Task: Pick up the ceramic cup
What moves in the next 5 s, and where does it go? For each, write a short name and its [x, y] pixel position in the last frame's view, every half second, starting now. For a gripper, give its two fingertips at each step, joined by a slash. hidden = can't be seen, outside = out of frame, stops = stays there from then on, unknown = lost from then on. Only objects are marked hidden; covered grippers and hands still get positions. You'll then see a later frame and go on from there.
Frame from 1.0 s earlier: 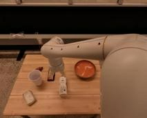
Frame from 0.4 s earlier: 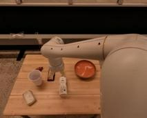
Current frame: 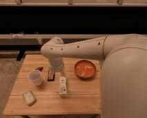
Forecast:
robot's right gripper: [52, 78]/[66, 76] [52, 78]/[66, 76] [52, 78]/[66, 76] [52, 78]/[66, 76] [47, 77]/[61, 75] [33, 74]/[48, 71] [31, 74]/[45, 71] [33, 75]/[46, 72] [33, 77]/[46, 74] [38, 78]/[46, 76] [41, 76]/[42, 75]

